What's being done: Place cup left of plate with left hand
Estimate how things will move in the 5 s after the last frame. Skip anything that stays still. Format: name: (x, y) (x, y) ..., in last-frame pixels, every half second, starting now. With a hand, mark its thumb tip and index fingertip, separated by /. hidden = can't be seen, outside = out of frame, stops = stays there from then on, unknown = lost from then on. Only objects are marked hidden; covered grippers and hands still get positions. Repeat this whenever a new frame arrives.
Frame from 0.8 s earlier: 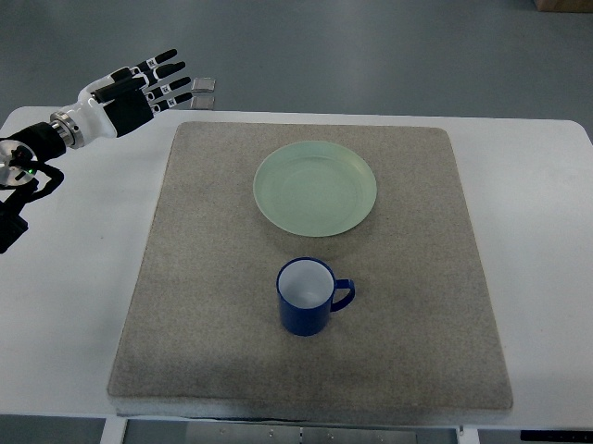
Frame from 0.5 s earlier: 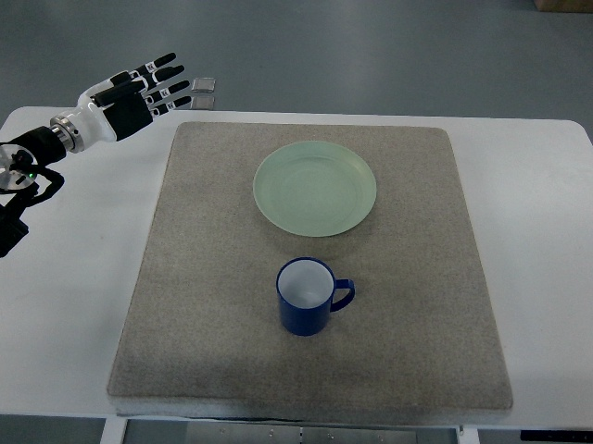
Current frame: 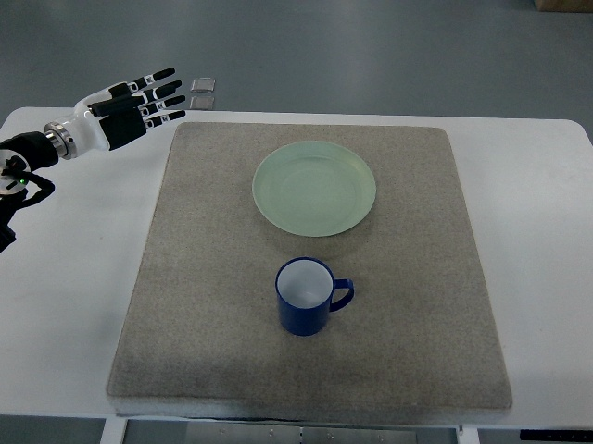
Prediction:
blue mug with white interior: (309, 296) (309, 296) (309, 296) (309, 296) (309, 296) (309, 296) (309, 296) (310, 298) (308, 302) (266, 255) (204, 181)
black and white robot hand: (143, 100)/(173, 70) (176, 172)/(207, 124) (210, 244)/(241, 178) (240, 301)/(271, 222) (257, 309)/(290, 230) (275, 317)/(309, 238) (288, 327)/(324, 248) (295, 330)/(330, 263) (298, 327)/(331, 273) (262, 273)/(283, 225) (208, 193)/(210, 150)

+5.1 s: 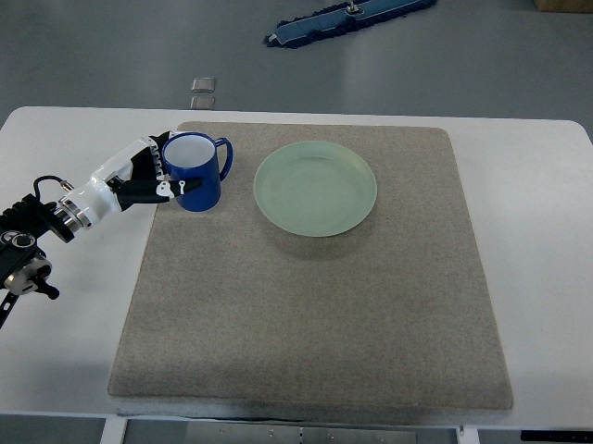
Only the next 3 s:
blue mug with white interior: (196, 171) (186, 174) stops
black and white robot hand: (201, 182)/(200, 141) (194, 183)/(189, 143) (194, 188)/(183, 136) (182, 178)/(166, 116) (144, 146)/(134, 85) (78, 88)/(78, 60) (64, 73)/(74, 61)

